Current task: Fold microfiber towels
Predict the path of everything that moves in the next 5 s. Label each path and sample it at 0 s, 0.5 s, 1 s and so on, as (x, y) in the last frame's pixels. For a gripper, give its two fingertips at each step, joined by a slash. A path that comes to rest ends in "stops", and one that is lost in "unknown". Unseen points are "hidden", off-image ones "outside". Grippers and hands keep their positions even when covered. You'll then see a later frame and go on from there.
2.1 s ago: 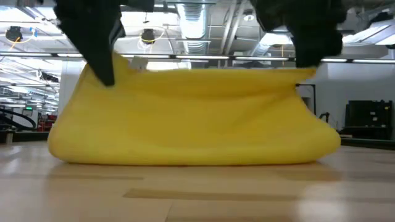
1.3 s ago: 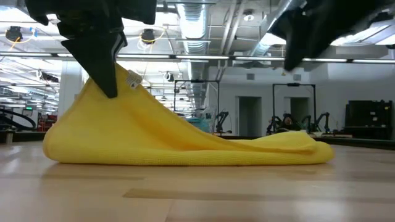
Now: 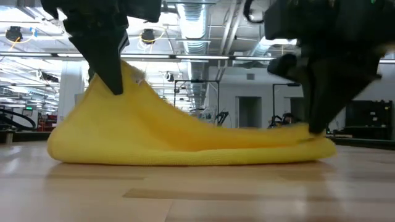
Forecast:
yellow microfiber towel: (173, 134) (187, 132) (197, 133) (197, 138) (196, 139) (196, 141) (197, 143) (197, 144) (194, 145) (176, 146) (162, 147)
robot's left gripper: (118, 93)/(118, 93) (130, 94)/(130, 94) (149, 102)/(149, 102) (141, 116)/(141, 116) (139, 113)/(139, 113) (148, 111)/(148, 111) (138, 110)/(140, 113) (162, 107)/(166, 108) (162, 131)/(167, 132) (126, 152)/(131, 155) (134, 95)/(141, 89)
robot's right gripper: (314, 137)/(312, 136) (273, 99)/(273, 99) (267, 104)/(267, 104) (263, 121)/(262, 120) (263, 122)/(262, 122) (262, 122)/(261, 122) (260, 123)/(258, 122) (257, 110)/(257, 111) (254, 65)/(258, 74) (261, 111)/(261, 121) (254, 161)/(254, 164)

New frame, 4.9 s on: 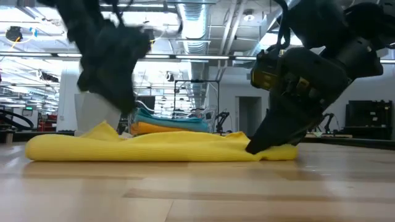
yellow microfiber towel: (162, 147) (164, 147) (166, 148) (165, 149) (168, 149) (169, 150) (154, 148) (154, 131) (142, 155) (139, 155) (139, 156)
robot's left gripper: (127, 117)/(133, 114) (163, 72)/(170, 61) (134, 137)/(143, 132) (106, 146)/(112, 145) (101, 117)/(109, 109) (74, 171)/(76, 170) (62, 157)/(62, 156) (89, 89)/(89, 88) (27, 169)/(20, 165) (73, 70)/(76, 48) (74, 145)/(76, 144)
robot's right gripper: (257, 165)/(256, 167) (258, 130)/(256, 136) (254, 102)/(253, 112) (259, 169)/(259, 170) (250, 118)/(250, 120) (263, 149)/(263, 150) (262, 137)/(263, 140) (228, 93)/(230, 96) (222, 143)/(225, 145) (220, 145)/(223, 147) (221, 147)/(223, 149)

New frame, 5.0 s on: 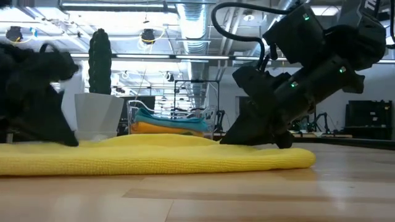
yellow microfiber towel: (139, 156) (139, 155) (139, 157) (139, 157) (139, 157) (141, 154) (161, 139) (181, 123) (195, 117) (181, 148) (173, 166)
robot's left gripper: (74, 145)/(76, 144) (65, 128)/(65, 128) (52, 87)/(45, 78) (23, 31)/outside outside outside outside outside outside (30, 113)/(30, 113) (79, 110)/(80, 105)
robot's right gripper: (221, 147)/(223, 149) (215, 119)/(217, 122) (234, 42)/(232, 49) (276, 42)/(251, 55) (302, 150)/(271, 147) (300, 190)/(277, 179) (273, 125)/(271, 125) outside outside (254, 100)/(254, 101) (235, 94)/(242, 103)

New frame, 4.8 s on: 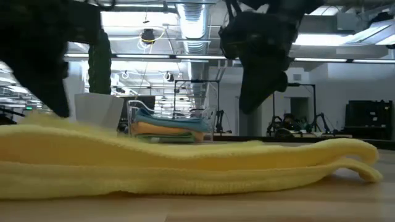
yellow microfiber towel: (173, 166) (173, 166) (167, 164) (154, 160) (146, 157) (146, 157) (148, 157) (154, 155) (154, 155) (155, 155) (150, 158)
robot's left gripper: (66, 117)/(65, 114) (90, 53)/(88, 32) (80, 128)/(79, 127) (76, 150)/(75, 150) (129, 126)/(129, 127) (132, 73)/(132, 73) (64, 141)/(64, 141) (85, 145)/(85, 145) (110, 89)/(110, 89) (156, 88)/(156, 88) (124, 173)/(124, 173)
robot's right gripper: (244, 110)/(247, 114) (218, 5)/(221, 29) (231, 94)/(233, 98) (253, 156)/(254, 155) (257, 130)/(260, 134) (229, 86)/(231, 93) (211, 123)/(212, 126) (229, 155)/(231, 157) (212, 125)/(215, 129) (210, 122)/(210, 126) (247, 154)/(247, 158)

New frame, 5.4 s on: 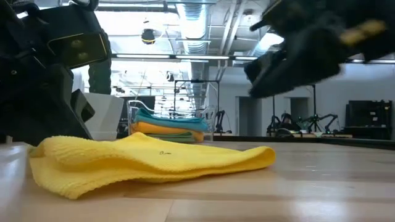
yellow microfiber towel: (142, 162) (142, 162) (142, 162) (134, 149) (120, 138) (103, 139) (94, 140) (90, 140) (86, 140) stops
robot's left gripper: (82, 186)/(82, 186) (81, 187)/(81, 187) (80, 189)/(80, 189) (79, 188)/(79, 188) (79, 178)/(79, 178) (66, 178)/(66, 178) (41, 160)/(41, 160) (14, 117)/(14, 117) outside (61, 15)/(61, 15) (45, 46)/(45, 46)
robot's right gripper: (260, 92)/(247, 98) (294, 157)/(251, 141) (266, 179)/(242, 164) (254, 134)/(253, 134) (211, 109)/(209, 109) (178, 127)/(177, 126) (181, 141)/(180, 140) (178, 138)/(175, 137) (171, 126)/(168, 126) (155, 38)/(149, 41) (135, 104)/(117, 102)

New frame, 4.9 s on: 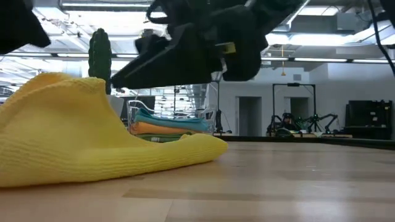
yellow microfiber towel: (86, 140) (86, 140) (81, 145) (81, 145) (81, 144) (82, 145) (82, 145) (78, 138) (75, 133) (83, 152) (83, 152)
robot's left gripper: (46, 42)/(46, 42) (45, 47)/(45, 47) (45, 51)/(45, 51) (45, 53)/(45, 53) (56, 50)/(56, 50) (55, 53)/(55, 53) (55, 54)/(55, 54) (55, 54)/(55, 54) (56, 54)/(56, 54) (57, 53)/(57, 53) (84, 12)/(84, 12)
robot's right gripper: (129, 85)/(115, 85) (139, 126)/(124, 122) (145, 162)/(130, 156) (128, 125)/(124, 124) (139, 133)/(124, 133) (149, 145)/(135, 145) (149, 152)/(143, 151) (136, 136)/(135, 136) (125, 120)/(124, 120) (123, 118)/(118, 117) (147, 56)/(144, 65)

